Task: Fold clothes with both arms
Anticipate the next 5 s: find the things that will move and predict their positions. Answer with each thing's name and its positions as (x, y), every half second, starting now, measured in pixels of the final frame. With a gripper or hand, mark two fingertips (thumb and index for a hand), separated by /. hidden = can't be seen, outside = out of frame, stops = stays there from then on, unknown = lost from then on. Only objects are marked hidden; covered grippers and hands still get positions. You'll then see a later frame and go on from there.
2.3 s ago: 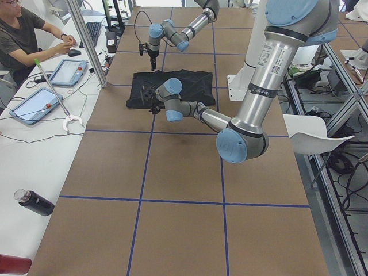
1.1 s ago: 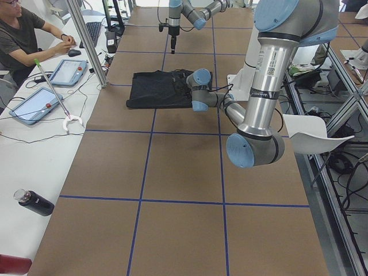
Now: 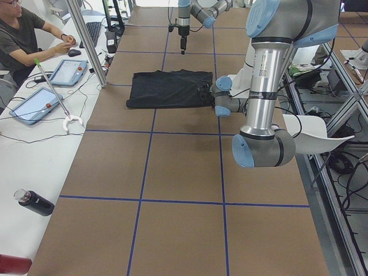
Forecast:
robot's left gripper: (210, 104)/(205, 92) (212, 104)/(207, 92) (214, 104)/(209, 93) (214, 104)/(210, 93) (215, 104)/(210, 93) (213, 101)/(211, 95) (213, 101)/(211, 95) (213, 102)/(211, 96) (212, 97)/(212, 96) stops
robot's right gripper: (184, 54)/(186, 50) (185, 54)/(186, 50) (185, 54)/(186, 50) (185, 54)/(186, 50) (185, 54)/(186, 50) (185, 54)/(187, 50) (185, 54)/(187, 50) (185, 54)/(186, 50) (186, 54)/(187, 50) (192, 61)/(194, 56) (203, 72)/(205, 66)

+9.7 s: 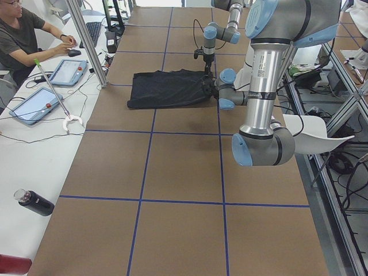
black garment: (171, 89) (171, 89) (171, 89) (171, 89) (171, 89) (175, 87) (181, 86) (185, 86) (190, 86) (193, 86) (197, 86)
robot's left gripper: (213, 94)/(213, 94) (213, 94)/(213, 94) (213, 94)/(213, 94) (212, 94)/(212, 94) (212, 93)/(212, 93) (213, 91)/(212, 91) (221, 90)/(221, 90) (230, 86)/(229, 86) (232, 80)/(232, 80) (236, 72)/(236, 71) (240, 67)/(240, 66)
robot's right gripper: (208, 77)/(210, 71) (208, 78)/(210, 72) (208, 78)/(209, 74) (209, 77)/(209, 76) (209, 76)/(209, 76) (214, 71)/(214, 70) (220, 69)/(220, 69) (223, 67)/(223, 66) (222, 61)/(222, 61) (227, 56)/(227, 56) (229, 53)/(230, 53)

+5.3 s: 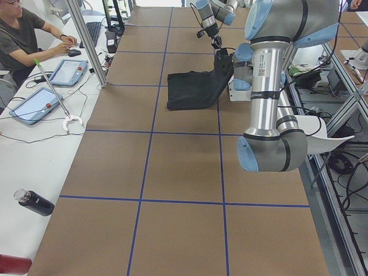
black garment: (199, 86) (195, 86) (192, 87) (190, 88) (189, 89) (188, 88) stops
robot's left gripper: (236, 67)/(236, 67) (224, 67)/(224, 67) (212, 72)/(211, 72) (195, 78)/(195, 78) (188, 83)/(188, 83) (183, 87)/(183, 87) (179, 91)/(179, 91) (176, 96)/(176, 95) (175, 95)/(175, 95) (172, 98)/(167, 87) (171, 96)/(166, 83)
robot's right gripper: (224, 53)/(225, 53) (211, 51)/(211, 51) (200, 57)/(200, 57) (191, 60)/(191, 60) (184, 63)/(184, 63) (180, 66)/(180, 66) (176, 69)/(176, 69) (174, 70)/(174, 70) (172, 70)/(173, 69) (165, 68)/(171, 65) (161, 63)/(169, 60)

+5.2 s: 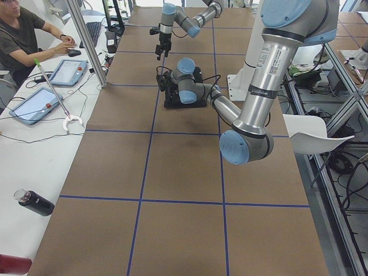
robot's left gripper: (170, 96)/(165, 83) (156, 109)/(156, 94) (141, 125)/(145, 110) (133, 141)/(140, 127) (130, 142)/(138, 128) (133, 153)/(141, 139) (139, 167)/(147, 152) (139, 174)/(149, 159) (149, 178)/(158, 162) (159, 195)/(167, 177) (160, 201)/(168, 182)
robot's right gripper: (160, 58)/(166, 55) (159, 42)/(162, 36) (162, 31)/(163, 25) (167, 28)/(168, 22) (167, 24)/(167, 18) (168, 20)/(169, 13) (172, 14)/(172, 8) (178, 11)/(179, 5) (183, 9)/(184, 5) (186, 7)/(187, 3) (187, 3)/outside

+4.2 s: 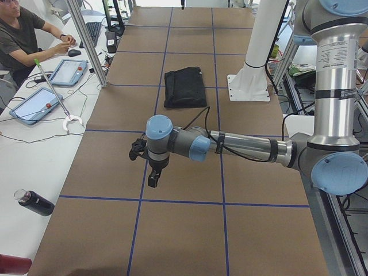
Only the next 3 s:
human hand on the left: (67, 43)/(71, 44) (66, 41)/(70, 43) (65, 40)/(70, 41) (61, 38)/(66, 40) (58, 39)/(63, 41) (61, 39)/(65, 41) (64, 40)/(68, 42)
robot's left gripper: (154, 183)/(162, 166) (159, 199)/(168, 180) (160, 201)/(168, 182) (161, 203)/(169, 184) (161, 203)/(168, 183) (163, 200)/(170, 180) (163, 199)/(169, 179)
robot's right gripper: (184, 9)/(185, 4) (186, 6)/(187, 2) (188, 2)/outside stops

